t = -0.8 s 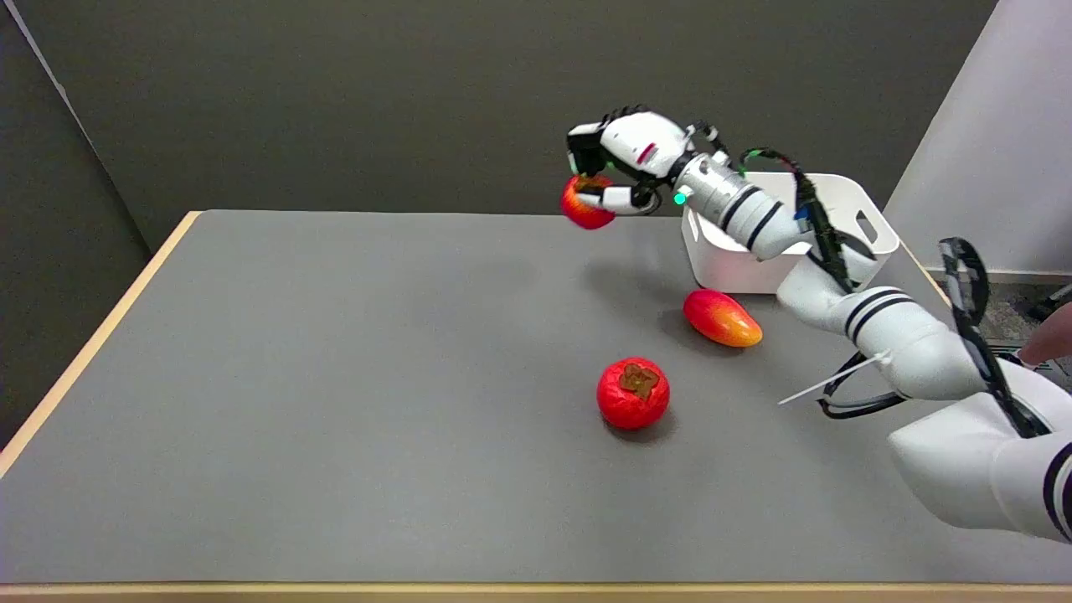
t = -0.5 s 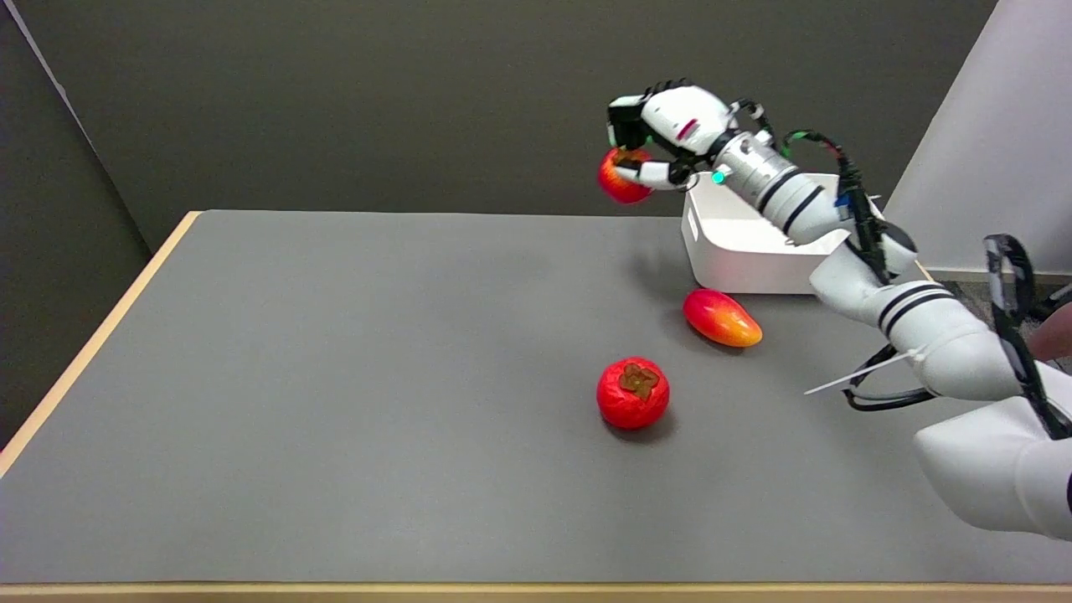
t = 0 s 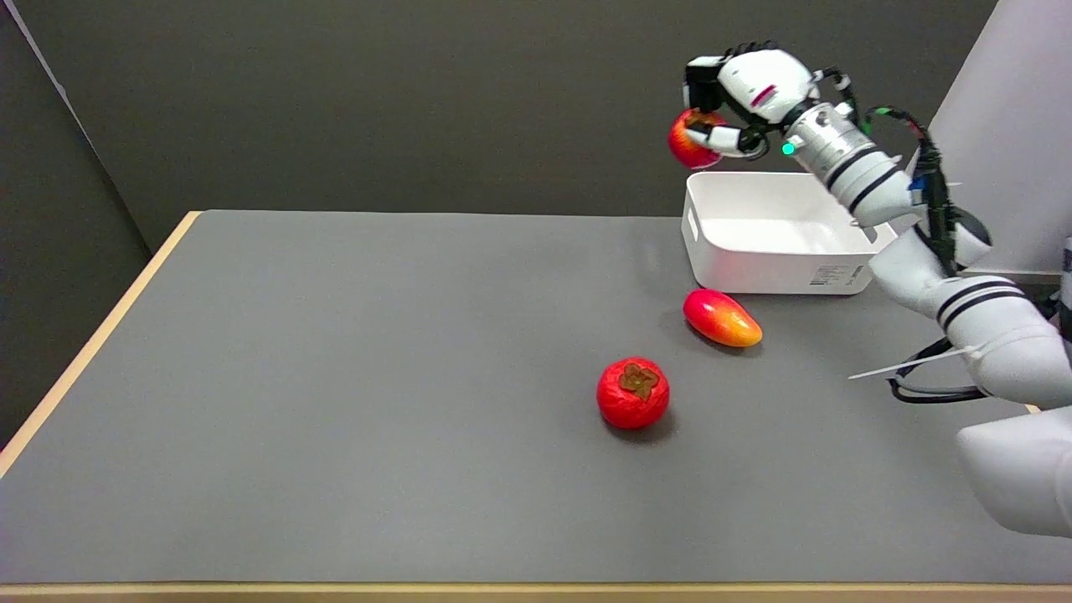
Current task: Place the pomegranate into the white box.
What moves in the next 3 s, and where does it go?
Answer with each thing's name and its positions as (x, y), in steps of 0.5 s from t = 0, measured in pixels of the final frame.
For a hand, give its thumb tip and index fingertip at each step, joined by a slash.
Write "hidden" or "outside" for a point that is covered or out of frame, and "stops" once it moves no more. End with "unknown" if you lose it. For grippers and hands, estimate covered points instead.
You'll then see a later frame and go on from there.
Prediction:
red pomegranate: (695, 139) (772, 139) (797, 171) (811, 198) (778, 208) (745, 218) (725, 224)
white five-fingered robot hand: (688, 134)/(699, 116) (762, 131)/(775, 116) (788, 160)/(800, 145) (807, 183)/(818, 164) (795, 178)/(811, 135) (783, 172)/(805, 107) (775, 169)/(801, 90)

